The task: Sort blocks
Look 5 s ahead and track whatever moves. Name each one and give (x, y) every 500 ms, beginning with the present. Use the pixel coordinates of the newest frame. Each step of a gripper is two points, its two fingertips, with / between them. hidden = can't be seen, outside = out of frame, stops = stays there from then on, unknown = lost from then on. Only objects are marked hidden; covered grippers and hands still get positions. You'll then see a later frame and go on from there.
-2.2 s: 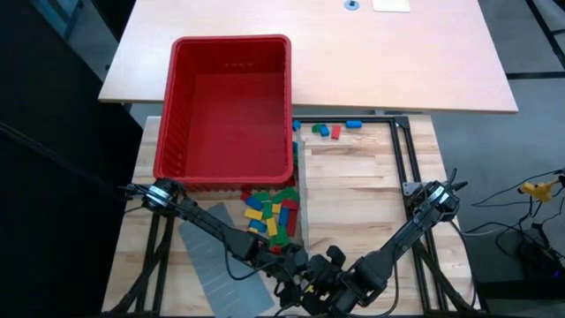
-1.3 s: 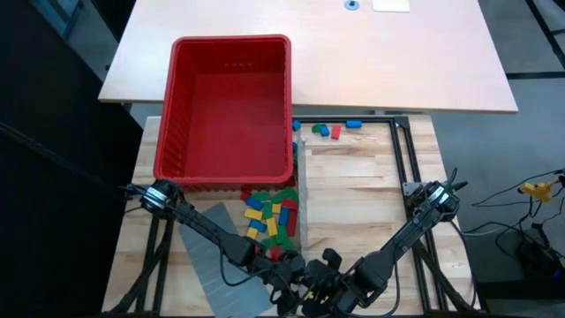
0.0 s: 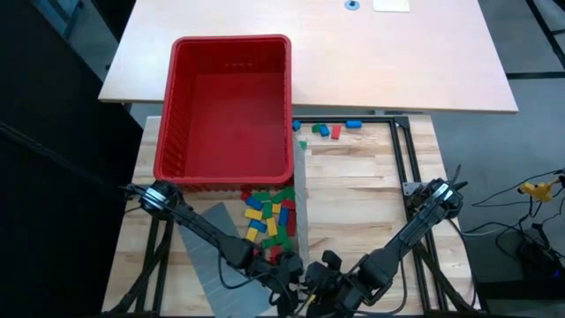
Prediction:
long grey sheet: (301, 208) (304, 208) (335, 216) (347, 221) (347, 221) (347, 222) (347, 228) (348, 235) (348, 242) stops
right gripper: (303, 270)/(307, 271) (306, 271)/(311, 272) (327, 267)/(331, 269) (344, 264)/(349, 266) (353, 265)/(358, 267) (355, 268)/(359, 269) (353, 277)/(358, 279) (352, 287)/(356, 289) (350, 297)/(355, 299) (350, 300)/(355, 302) (350, 303)/(355, 304)

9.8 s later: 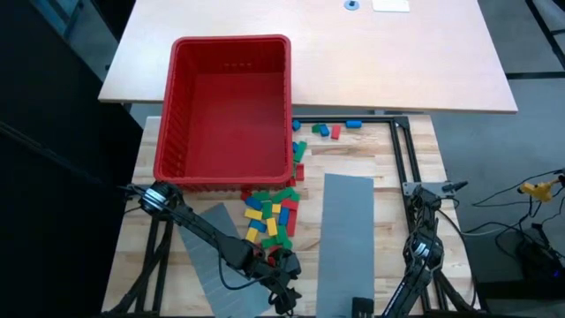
long grey sheet: (347, 247) (347, 250) (347, 253) (347, 253) (348, 253) (348, 253) (348, 253) (347, 245) (346, 236) stops
right gripper: (357, 312)/(362, 313) (357, 314)/(362, 314) (357, 315)/(362, 316) (357, 315)/(362, 316) (357, 315)/(363, 316) (358, 315)/(363, 316) (358, 314)/(363, 315) (356, 308)/(362, 309) (357, 302)/(362, 303) (366, 297)/(371, 300) (370, 290)/(375, 294)

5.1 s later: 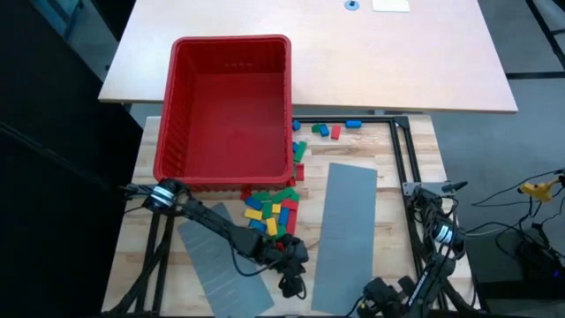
right gripper: (371, 289)/(375, 293) (371, 288)/(375, 292) (369, 287)/(373, 292) (361, 284)/(365, 289) (364, 279)/(368, 284) (364, 278)/(369, 282) (364, 277)/(368, 281) (364, 276)/(368, 281) (362, 276)/(367, 280) (359, 274)/(363, 278) (356, 272)/(360, 277)

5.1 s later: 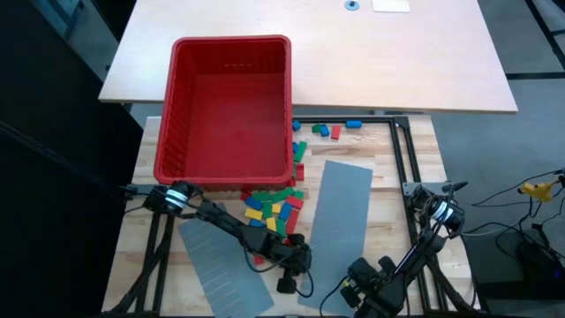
long grey sheet: (338, 234) (337, 233) (335, 231) (335, 231) (331, 231) stops
green cylinder block: hidden hidden (293, 243) (293, 243) (293, 243) (292, 243) (292, 243) hidden hidden (309, 233) (309, 216)
right gripper: (355, 272)/(359, 276) (355, 268)/(359, 272) (355, 264)/(359, 269) (354, 264)/(359, 269) (351, 264)/(356, 269) (346, 262)/(350, 266) (341, 259)/(345, 263) (342, 257)/(347, 261) stops

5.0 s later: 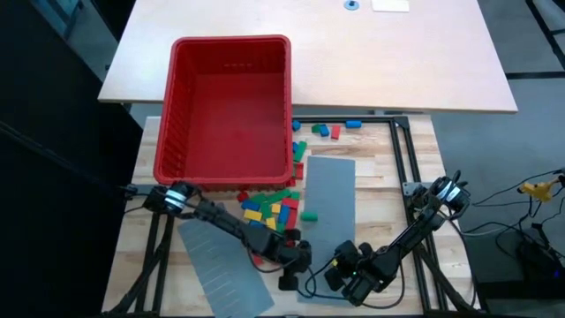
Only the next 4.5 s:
long grey sheet: (328, 228) (328, 228) (328, 228) (330, 228) (331, 230) (331, 232) (331, 234) (330, 236) (327, 240) (327, 240)
green cylinder block: (309, 216) (309, 204) (309, 198) (311, 198) (311, 197) (310, 200) (310, 202) (309, 206) (306, 215) (306, 229)
left gripper: (293, 238)/(290, 247) (289, 242)/(286, 251) (292, 244)/(290, 253) (295, 244)/(294, 252) (298, 243)/(296, 252) (298, 244)/(296, 252) (299, 244)/(297, 253) (301, 245)/(299, 254) (311, 247)/(307, 256) (295, 248)/(292, 256)
right gripper: (344, 255)/(349, 260) (344, 255)/(349, 260) (344, 255)/(349, 260) (345, 256)/(350, 261) (346, 256)/(350, 261) (350, 253)/(355, 258) (354, 250)/(359, 254) (357, 248)/(361, 252) (352, 252)/(357, 256) (352, 252)/(357, 256)

